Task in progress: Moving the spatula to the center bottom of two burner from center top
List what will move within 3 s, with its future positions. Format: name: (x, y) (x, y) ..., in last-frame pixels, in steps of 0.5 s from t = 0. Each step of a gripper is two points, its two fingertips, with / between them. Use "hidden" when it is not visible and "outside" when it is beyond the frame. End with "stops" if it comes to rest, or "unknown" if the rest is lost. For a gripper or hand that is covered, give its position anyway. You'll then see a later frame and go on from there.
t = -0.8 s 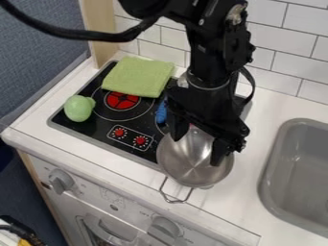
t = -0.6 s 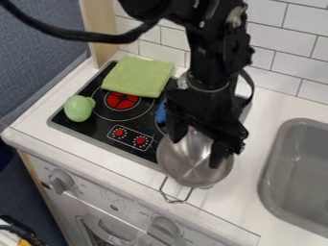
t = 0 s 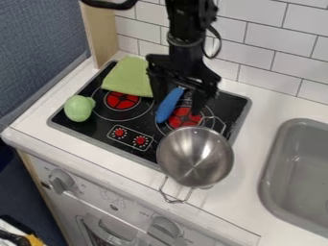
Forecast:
blue-handled metal spoon: (175, 97) (175, 97) (175, 97) (162, 109) (148, 121) (136, 132) (129, 137)
black robot gripper: (159, 102)/(195, 114) (154, 111)/(186, 120) (156, 116)/(184, 121) (142, 127)/(165, 133) (128, 138)/(146, 146) (114, 148)/(129, 157) (103, 152)/(124, 161)

